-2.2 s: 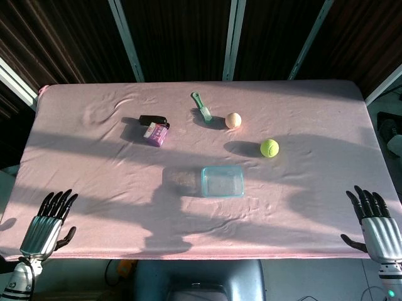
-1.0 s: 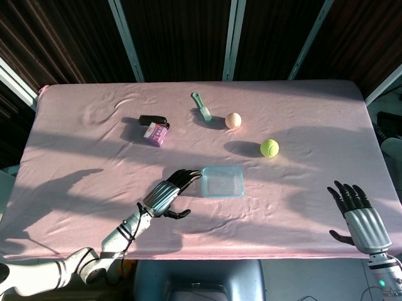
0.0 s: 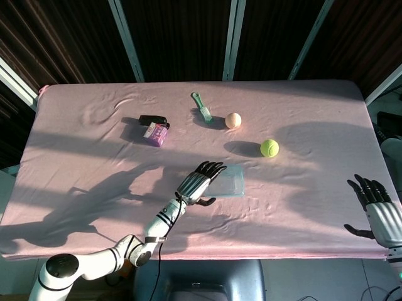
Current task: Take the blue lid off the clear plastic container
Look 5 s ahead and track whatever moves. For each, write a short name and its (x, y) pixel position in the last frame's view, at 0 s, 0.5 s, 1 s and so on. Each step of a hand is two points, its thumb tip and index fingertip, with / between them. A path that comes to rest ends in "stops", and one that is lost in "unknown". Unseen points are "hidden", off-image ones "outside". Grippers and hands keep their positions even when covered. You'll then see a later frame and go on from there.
blue plastic lid: (222, 181) (223, 179) (224, 179) (221, 187) (218, 198) (215, 201) (214, 201) (213, 200) stops
clear plastic container: (222, 182) (222, 181) (223, 181) (221, 189) (218, 199) (215, 203) (214, 203) (213, 202) stops
left robot hand: (215, 199)/(227, 167) (218, 197)/(228, 166) (219, 197)/(228, 165) (215, 205)/(225, 172) (210, 215)/(222, 182) (208, 218)/(220, 186) (207, 218)/(219, 186) stops
right robot hand: (344, 225)/(347, 181) (349, 226)/(353, 181) (344, 225)/(346, 180) (310, 223)/(303, 185) (268, 221)/(251, 191) (247, 216)/(239, 203) (239, 219)/(233, 208) (236, 218)/(231, 210) (233, 219)/(229, 211) (231, 219)/(228, 212) (229, 219)/(227, 211)

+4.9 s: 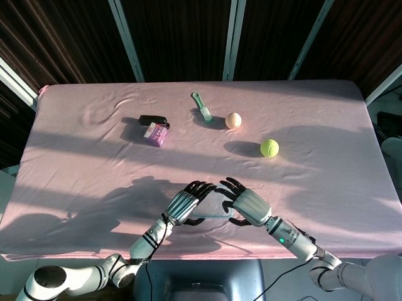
clear plastic container: (211, 203) (211, 203) (211, 202) (212, 202) (211, 202) (209, 201) (208, 202) (206, 202) (205, 203) (205, 206) (207, 209)
left robot hand: (205, 218)/(217, 186) (205, 218)/(217, 186) (205, 218)/(217, 189) (205, 218)/(219, 192) (204, 219)/(218, 193) (201, 219)/(217, 195) stops
right robot hand: (229, 219)/(227, 211) (228, 218)/(226, 210) (229, 217)/(227, 209) (230, 216)/(228, 208) (230, 214)/(228, 206) (228, 210)/(227, 203) (226, 207)/(226, 202) (225, 204)/(224, 200) (223, 204)/(224, 202) (223, 205)/(223, 203) (227, 203)/(227, 200)

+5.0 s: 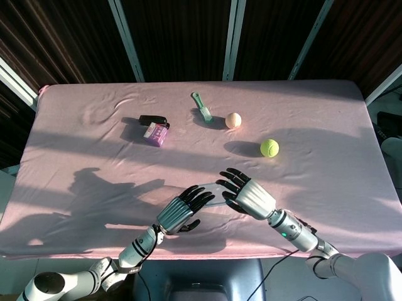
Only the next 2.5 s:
blue plastic lid: (212, 194) (220, 187) (248, 176) (252, 182) (250, 186) (250, 186)
left robot hand: (199, 220)/(215, 196) (195, 219)/(211, 195) (179, 217)/(193, 193) (149, 215)/(161, 188) (98, 223)/(104, 192) (60, 231)/(60, 197)
right robot hand: (227, 203)/(227, 200) (236, 196)/(236, 193) (264, 188)/(263, 184) (269, 200)/(251, 173) (295, 224)/(280, 187) (340, 233)/(346, 189)

